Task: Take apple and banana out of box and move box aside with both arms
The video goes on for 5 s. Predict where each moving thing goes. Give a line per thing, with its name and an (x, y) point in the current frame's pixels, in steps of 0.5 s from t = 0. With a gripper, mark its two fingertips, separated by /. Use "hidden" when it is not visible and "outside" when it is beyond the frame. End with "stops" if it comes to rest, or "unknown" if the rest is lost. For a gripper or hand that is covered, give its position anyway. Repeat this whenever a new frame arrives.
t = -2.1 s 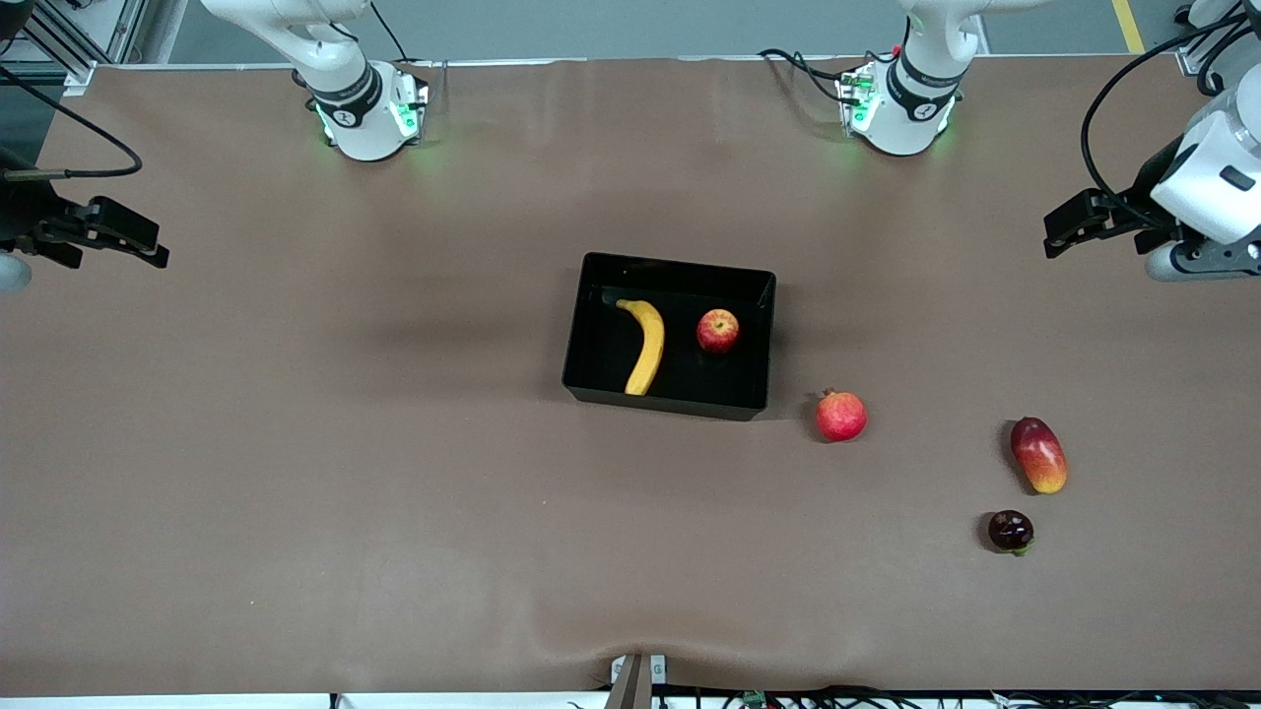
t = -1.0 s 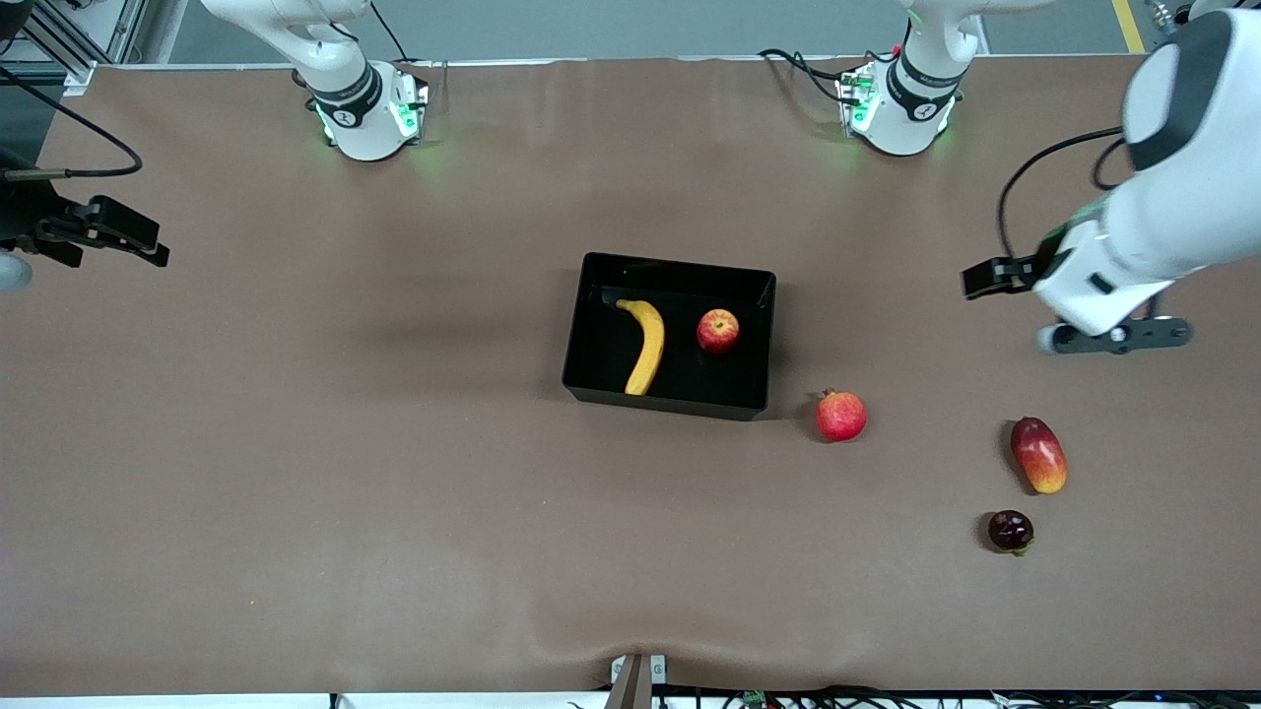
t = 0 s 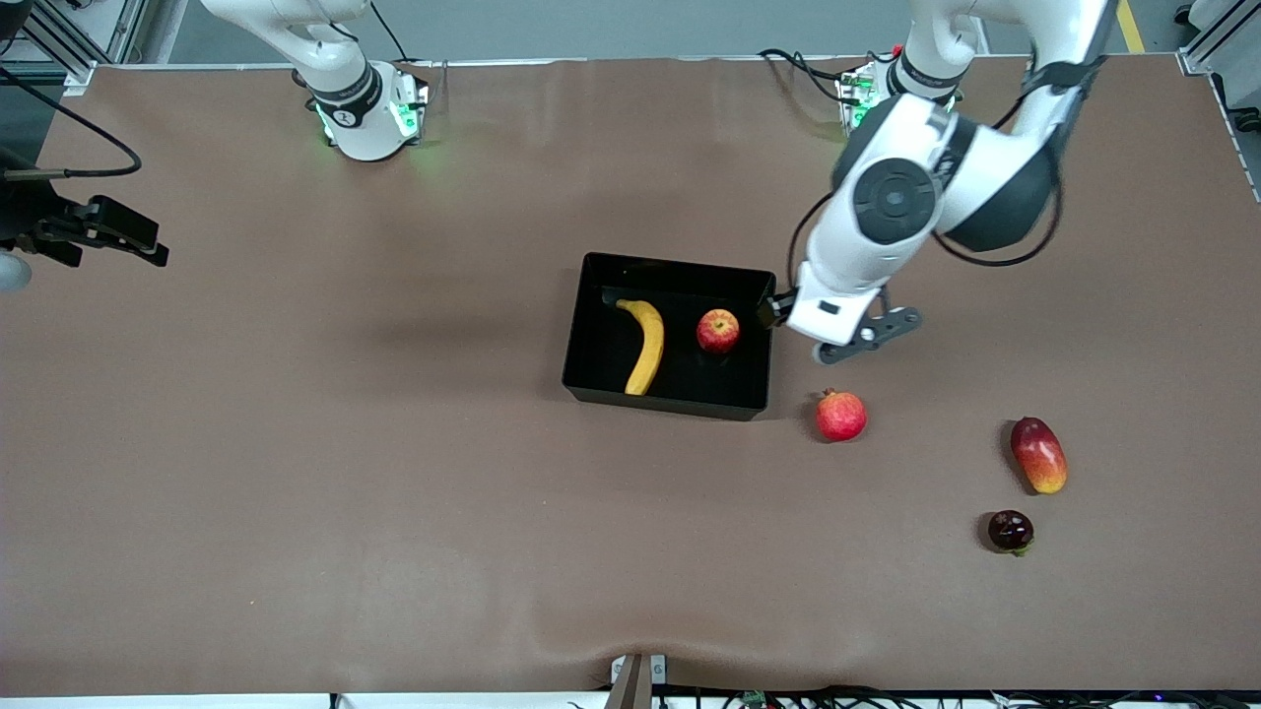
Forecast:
red apple: (719, 331) (719, 331) hidden hidden hidden hidden hidden (958, 388) (964, 396) (964, 396) hidden
robot's left gripper: (778, 320)/(835, 296) (707, 333)/(754, 303) (694, 338)/(739, 310) (697, 341)/(740, 313) (700, 342)/(734, 320) (718, 352)/(757, 328) (851, 373)/(897, 352) (945, 409)/(988, 390) (948, 409)/(988, 392) (943, 405)/(985, 386) (922, 400)/(978, 381)
robot's right gripper: (89, 261)/(166, 260) (87, 261)/(165, 261) (87, 261)/(165, 261) (86, 262)/(164, 261) (86, 262)/(164, 261) (88, 265)/(166, 264) (96, 266)/(174, 264) (104, 268)/(182, 265) (108, 269)/(186, 265) (119, 273)/(196, 269) (121, 275)/(199, 271)

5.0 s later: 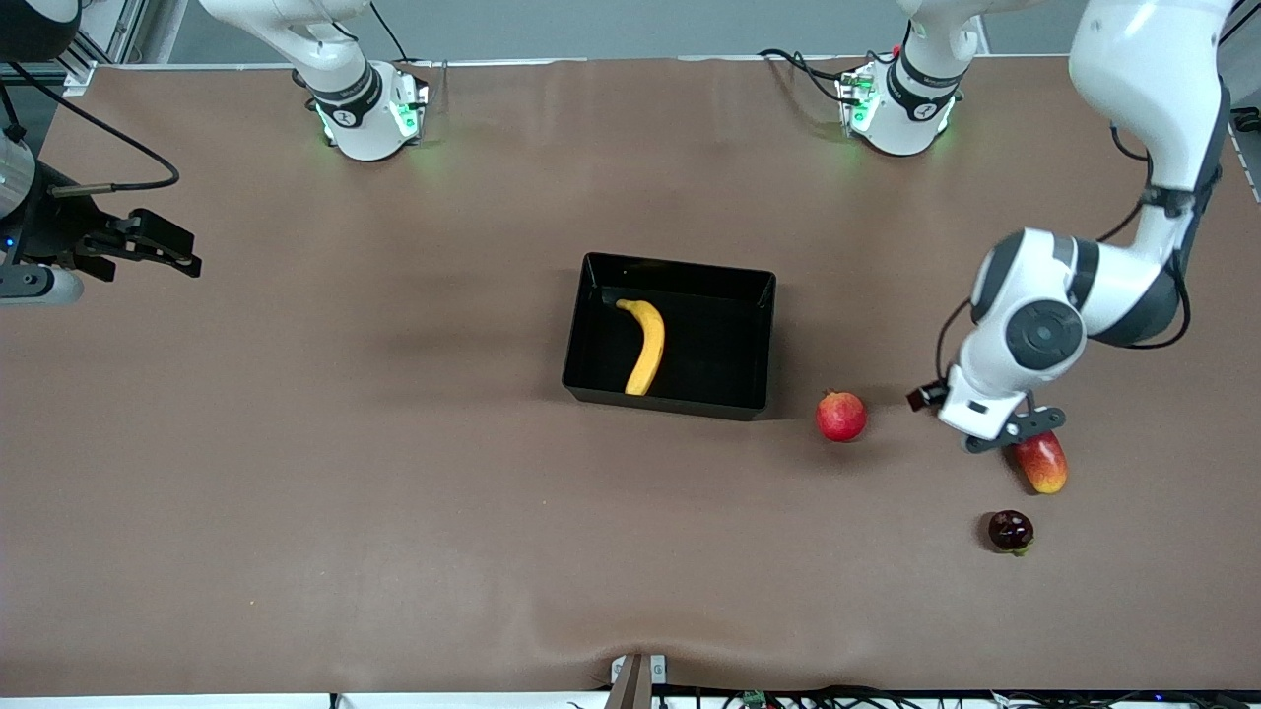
yellow banana: (642, 345) (642, 345) (642, 345) (642, 345) (642, 345) (641, 346) (637, 350) (636, 360) (661, 381) (736, 408) (849, 427)
robot's left gripper: (925, 402)/(981, 382) (803, 361)/(863, 351) (673, 348)/(729, 348) (633, 346)/(685, 350) (622, 347)/(673, 352) (620, 349)/(661, 353) (629, 355)/(649, 357) (624, 361)/(645, 363) (657, 384)/(680, 384) (723, 410)/(748, 410) (873, 433)/(898, 437)
robot's right gripper: (121, 275)/(199, 271) (122, 276)/(200, 271) (123, 276)/(201, 271) (123, 276)/(201, 271) (124, 276)/(201, 271) (124, 276)/(201, 271) (124, 277)/(201, 272) (193, 316)/(268, 306) (307, 370)/(374, 353) (424, 392)/(482, 370) (517, 388)/(571, 372)

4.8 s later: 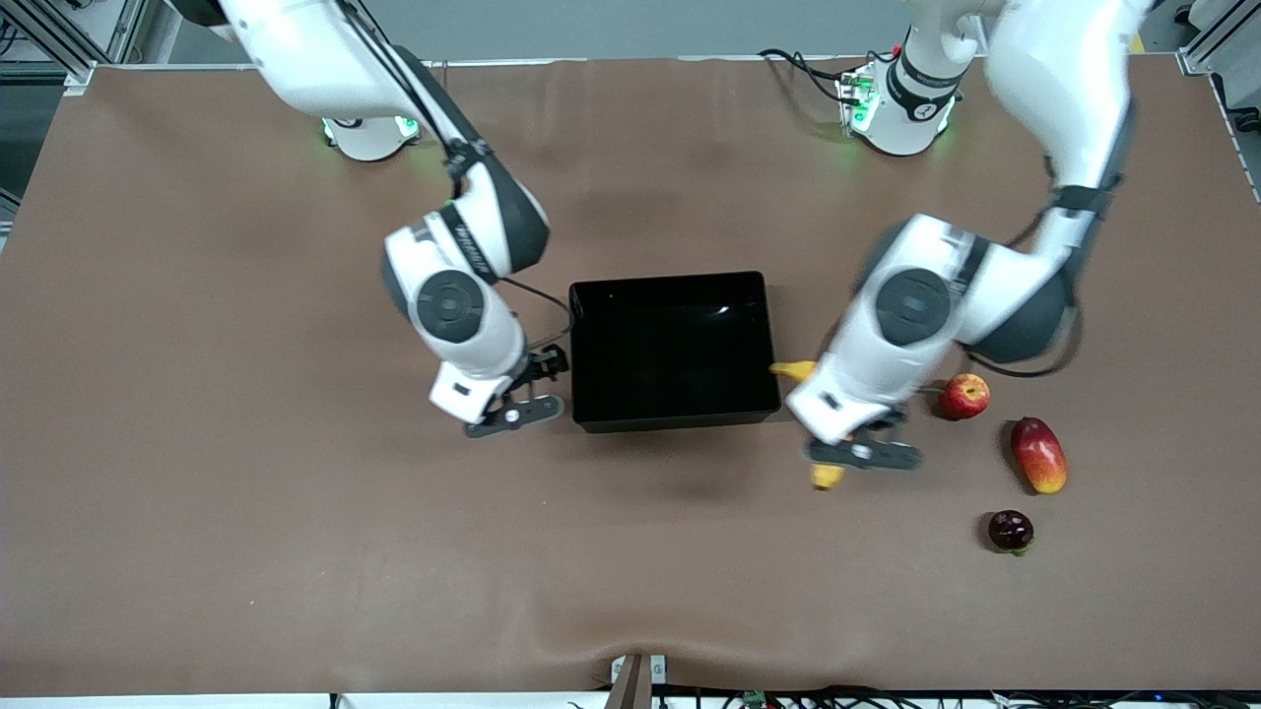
yellow banana: (820, 421) (908, 439) (906, 461) (904, 473) stops
black box: (674, 353) (674, 353) (671, 353) (641, 371) (544, 411) (420, 414) (298, 400) (282, 401) stops
robot's left gripper: (824, 428)/(849, 430) (909, 447)/(933, 452) (901, 472)/(922, 479) (899, 481)/(926, 490) (907, 484)/(967, 498) (939, 436)/(1010, 436) (1028, 366)/(1115, 361) (1041, 301)/(1128, 295) (1075, 258)/(1161, 253) (1085, 246)/(1171, 239) (1078, 241)/(1164, 235)
robot's right gripper: (498, 392)/(553, 376) (540, 378)/(592, 364) (562, 368)/(590, 360) (564, 374)/(567, 374) (440, 410)/(443, 411) (325, 403)/(328, 404) (200, 398)/(203, 398) (175, 406)/(178, 406) (184, 409)/(197, 410) (141, 423)/(197, 418) (141, 339)/(210, 339)

